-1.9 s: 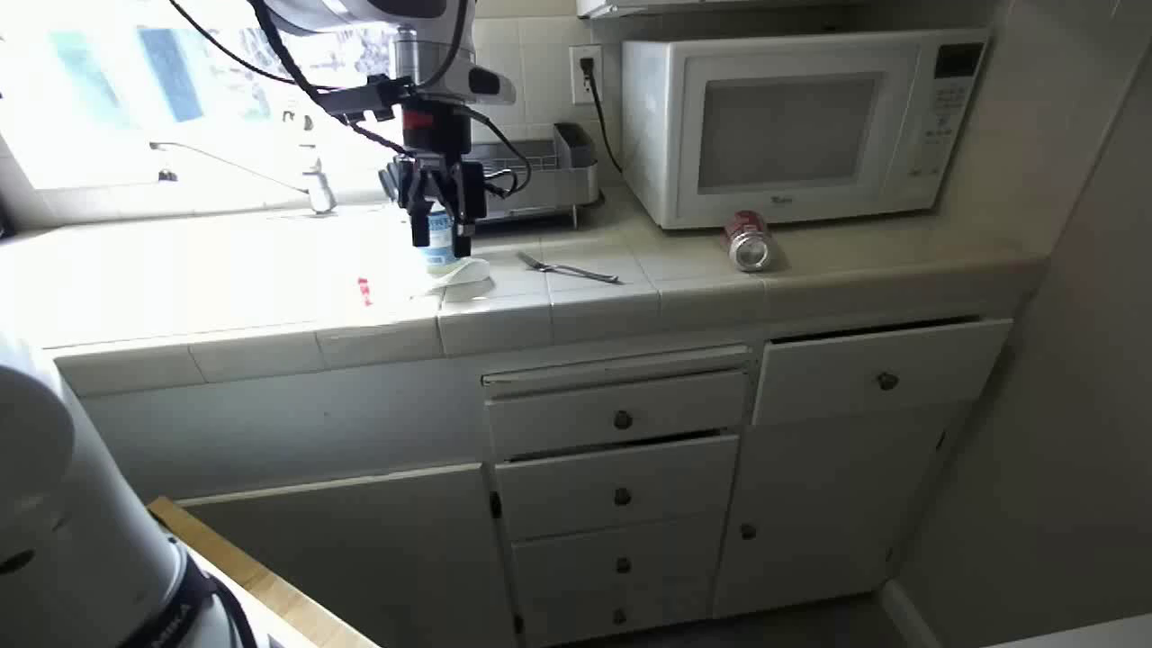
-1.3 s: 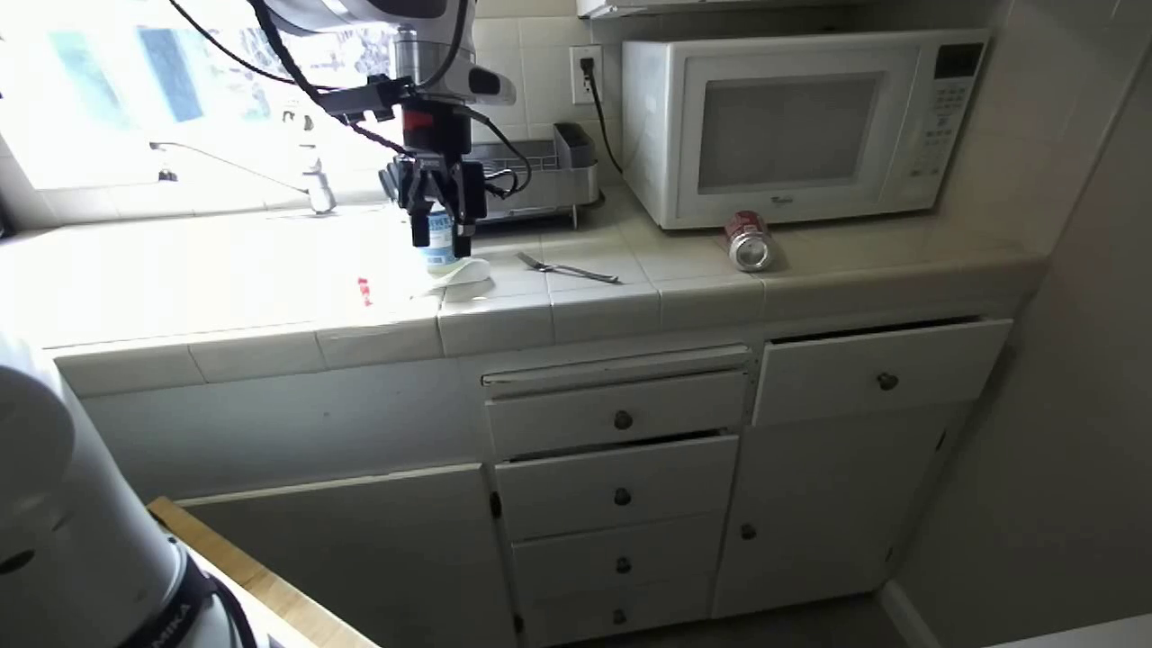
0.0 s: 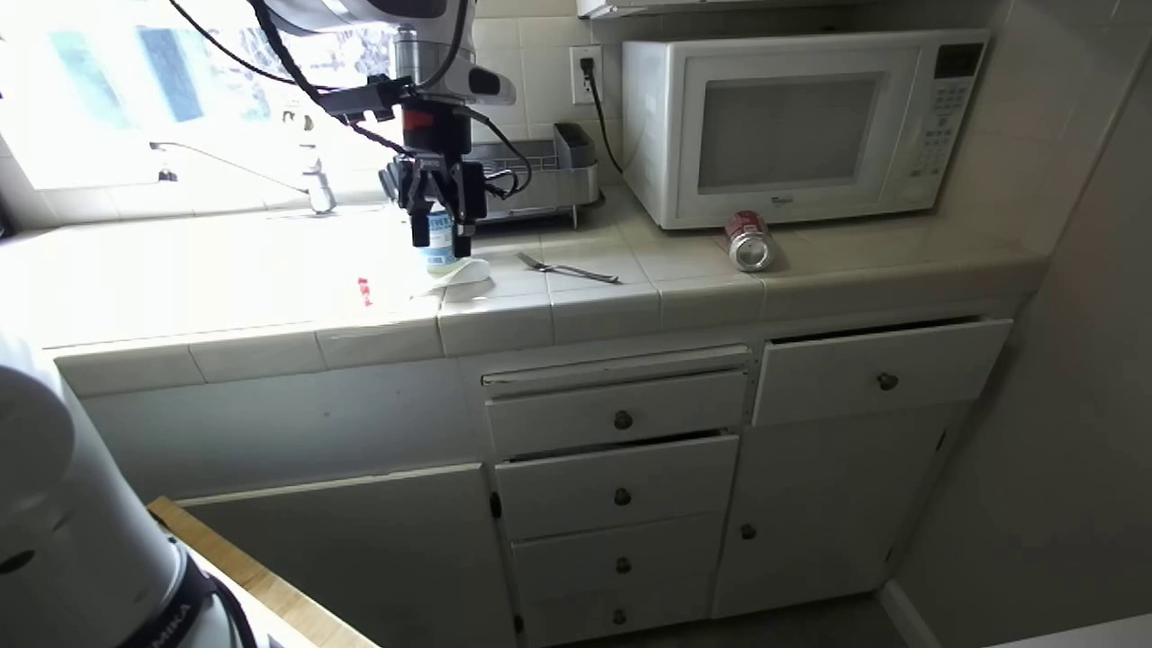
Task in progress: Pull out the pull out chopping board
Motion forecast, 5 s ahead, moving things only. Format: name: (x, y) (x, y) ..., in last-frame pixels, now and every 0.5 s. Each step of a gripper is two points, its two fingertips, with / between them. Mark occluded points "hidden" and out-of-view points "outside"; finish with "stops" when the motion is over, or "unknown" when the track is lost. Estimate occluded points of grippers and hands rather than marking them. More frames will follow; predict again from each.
gripper: (464, 257)/(426, 248) (464, 257)/(426, 248) (464, 257)/(426, 248) (463, 258)/(425, 248) (503, 252)/(463, 222) (570, 273)/(533, 221) (625, 304)/(607, 241) (638, 312)/(622, 249) (645, 331)/(633, 267) (669, 372)/(664, 306) (682, 388)/(681, 326)

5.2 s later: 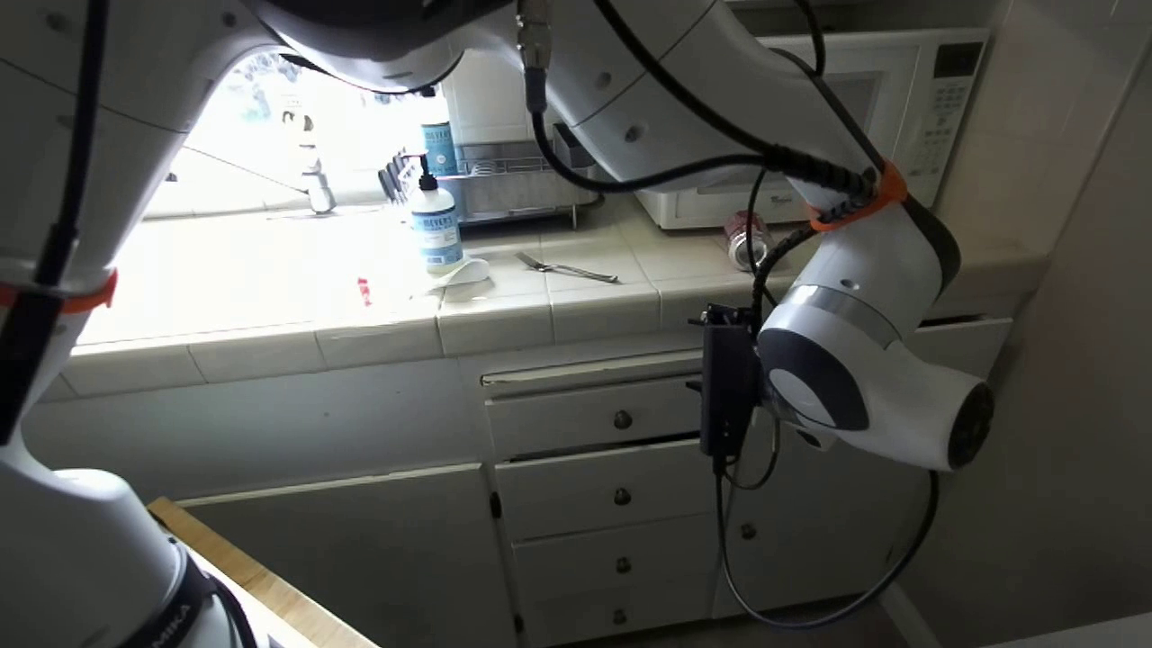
gripper: (690, 384)/(691, 327) (690, 380)/(692, 348) (682, 383)/(682, 355) (684, 374)/(684, 349) (683, 370)/(684, 355) (684, 370)/(685, 356) (747, 380)/(747, 363) (821, 394)/(819, 374) (756, 401)/(751, 360) (706, 412)/(706, 353) (690, 393)/(700, 339)

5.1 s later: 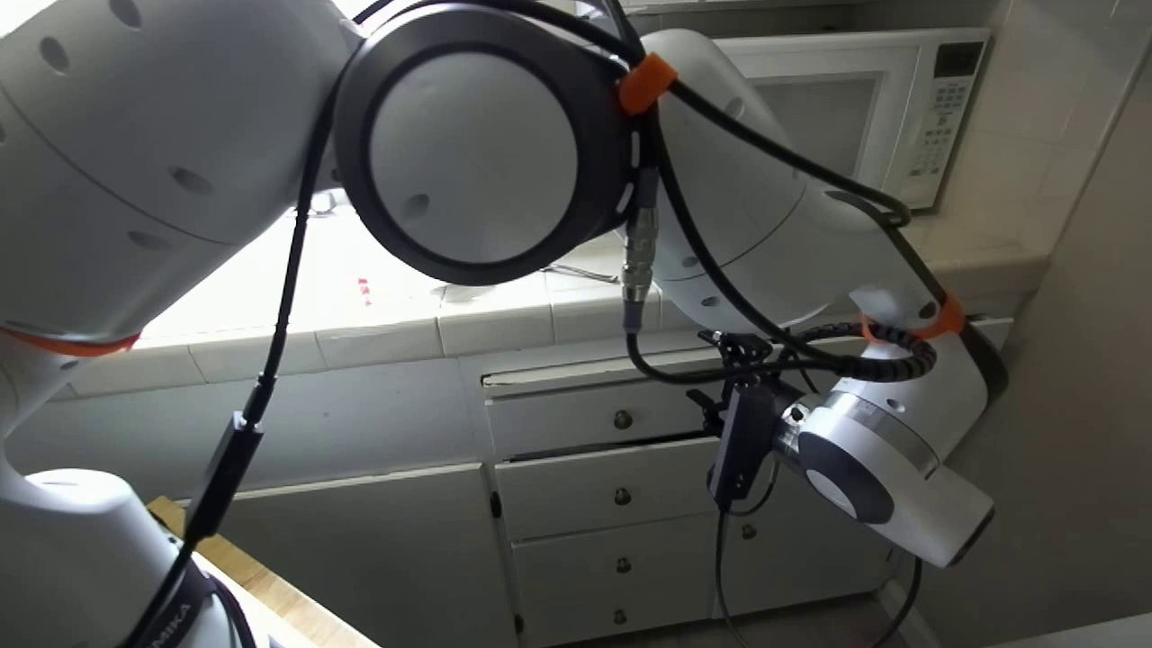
gripper: (690, 393)/(700, 339) (689, 386)/(700, 333) (693, 384)/(704, 334) (695, 381)/(703, 343) (701, 380)/(703, 355) (702, 385)/(703, 357) (700, 377)/(701, 351) (694, 369)/(696, 343) (690, 367)/(691, 355) (692, 368)/(692, 355) (700, 381)/(700, 368)

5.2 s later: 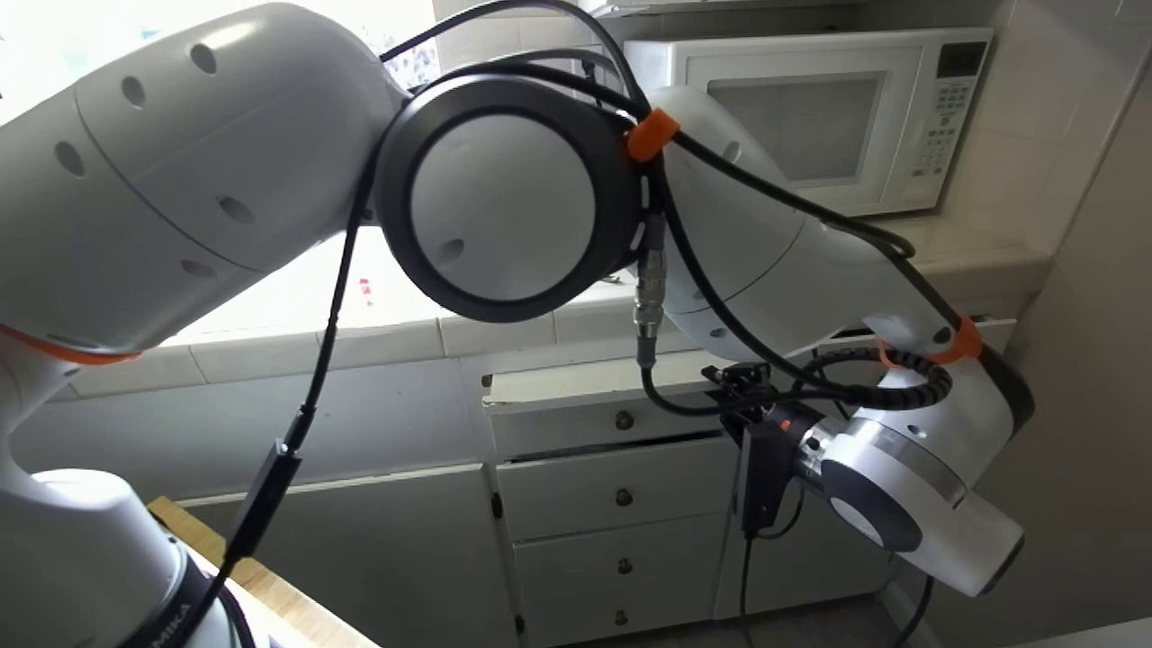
white pull-out chopping board: (621, 376) (629, 386) (641, 396) (651, 401) stops
gripper: (704, 388)/(704, 374) (717, 407)/(717, 393) (733, 426)/(733, 412) (745, 433)/(746, 418) (847, 451)/(844, 412) (870, 473)/(858, 404) (892, 486)/(850, 416) (889, 499)/(840, 426) (848, 512)/(794, 447) (729, 525)/(695, 453) (652, 526)/(637, 454)

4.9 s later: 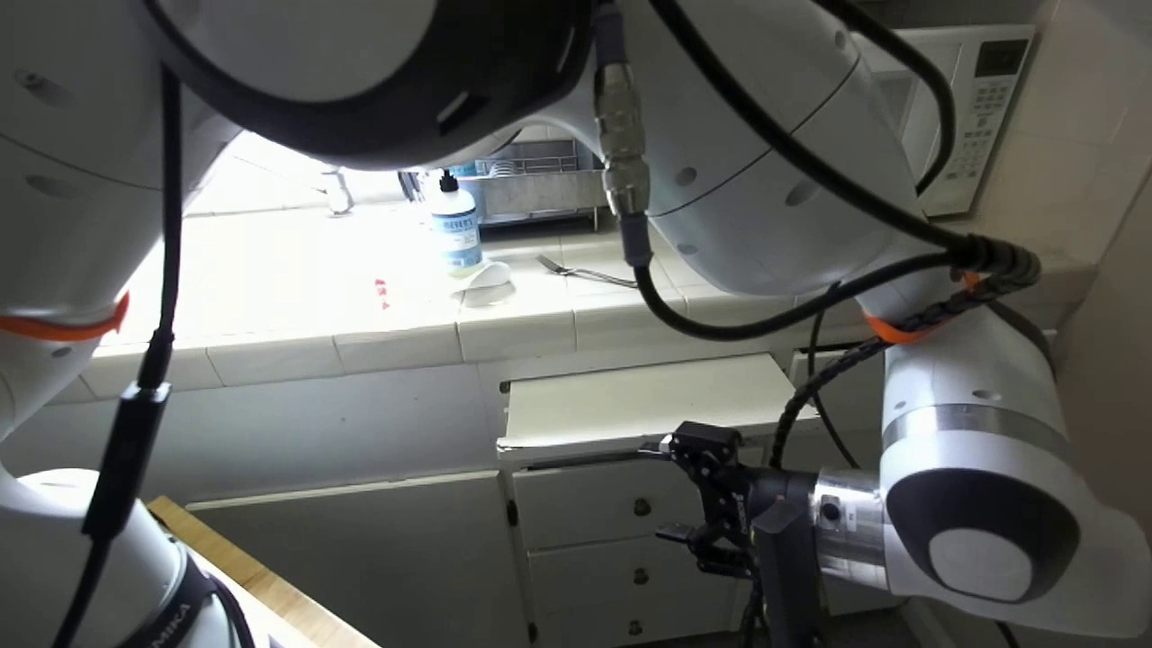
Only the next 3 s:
gripper: (659, 531)/(643, 458) (629, 483)/(622, 419) (626, 452)/(623, 412) (626, 433)/(625, 417) (631, 436)/(630, 421) (641, 442)/(639, 427) (649, 451)/(646, 436)

